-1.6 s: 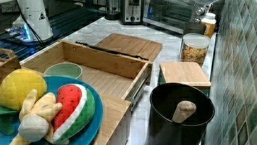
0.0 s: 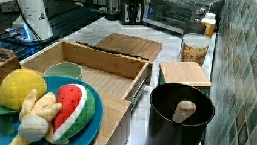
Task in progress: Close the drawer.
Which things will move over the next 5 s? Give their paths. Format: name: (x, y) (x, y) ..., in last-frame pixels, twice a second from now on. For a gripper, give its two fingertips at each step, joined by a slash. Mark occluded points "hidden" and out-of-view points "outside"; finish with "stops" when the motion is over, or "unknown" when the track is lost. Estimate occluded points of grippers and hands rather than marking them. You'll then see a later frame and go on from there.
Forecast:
wooden drawer with black handle: (90, 76) (90, 76) (90, 76) (90, 76) (90, 76) (84, 82) (74, 90) (60, 102) (48, 113) stops
light green bowl: (63, 75) (63, 75) (63, 75) (63, 75) (63, 75) (58, 79) (54, 82) hidden hidden hidden hidden
black robot gripper: (132, 24)/(133, 24) (130, 33)/(132, 32) (128, 40)/(130, 39) (124, 46)/(126, 45) (120, 51)/(122, 50) (113, 58)/(115, 57) (105, 66)/(108, 65) (96, 77)/(99, 76) (88, 88)/(91, 87) stops

